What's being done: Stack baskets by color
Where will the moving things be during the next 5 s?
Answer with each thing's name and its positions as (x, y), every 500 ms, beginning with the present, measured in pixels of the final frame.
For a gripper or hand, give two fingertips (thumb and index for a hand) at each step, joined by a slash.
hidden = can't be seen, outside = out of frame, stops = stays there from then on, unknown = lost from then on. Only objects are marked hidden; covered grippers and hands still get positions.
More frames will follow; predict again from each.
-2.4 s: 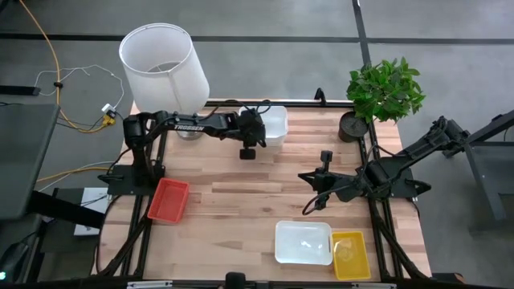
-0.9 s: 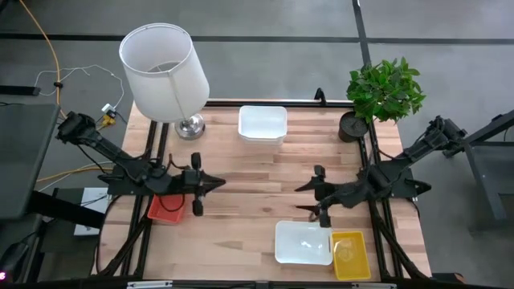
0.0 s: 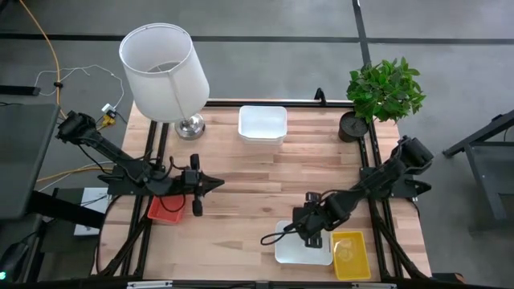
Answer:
white plastic basket: (304, 242) (304, 242) (272, 201) (262, 142) (262, 123) stops
robot's right gripper: (304, 229)/(304, 217) (304, 226)/(305, 220) (276, 196)/(276, 196) (268, 119)/(268, 119) (260, 106)/(260, 106) (266, 107)/(266, 107) (266, 108)/(266, 108) (267, 110)/(268, 101) (271, 134)/(272, 125) (265, 144)/(265, 136) (267, 141)/(268, 133)

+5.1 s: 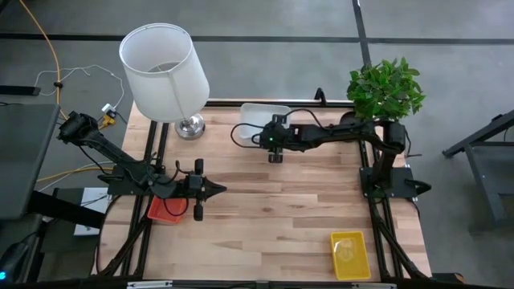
robot's left gripper: (227, 189)/(227, 189) (227, 189)/(227, 189) (227, 189)/(227, 189) (227, 189)/(227, 189) (227, 189)/(227, 189) (227, 189)/(227, 189) (229, 182)/(229, 183) (230, 166)/(230, 166) (214, 170)/(214, 170) (209, 168)/(209, 168) (208, 169)/(208, 169)
robot's right gripper: (267, 141)/(268, 133) (268, 138)/(268, 136) (266, 133)/(266, 133) (264, 142)/(264, 142) (264, 143)/(264, 143) (263, 147)/(264, 141) (289, 156)/(289, 148) (288, 164)/(288, 164) (307, 165)/(307, 165) (322, 166)/(322, 166) (330, 166)/(330, 166)

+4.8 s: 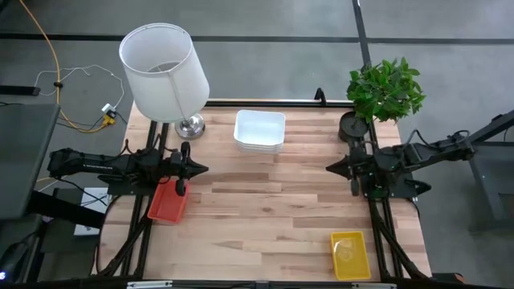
robot's right gripper: (325, 168)/(325, 168) (335, 159)/(335, 159) (322, 170)/(322, 170) (320, 174)/(320, 174) stops

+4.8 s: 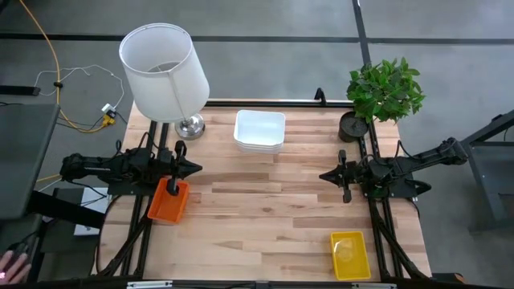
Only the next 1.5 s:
human hand: (0, 258)/(11, 252) (3, 254)/(15, 249) (6, 250)/(19, 246) (7, 247)/(21, 244)

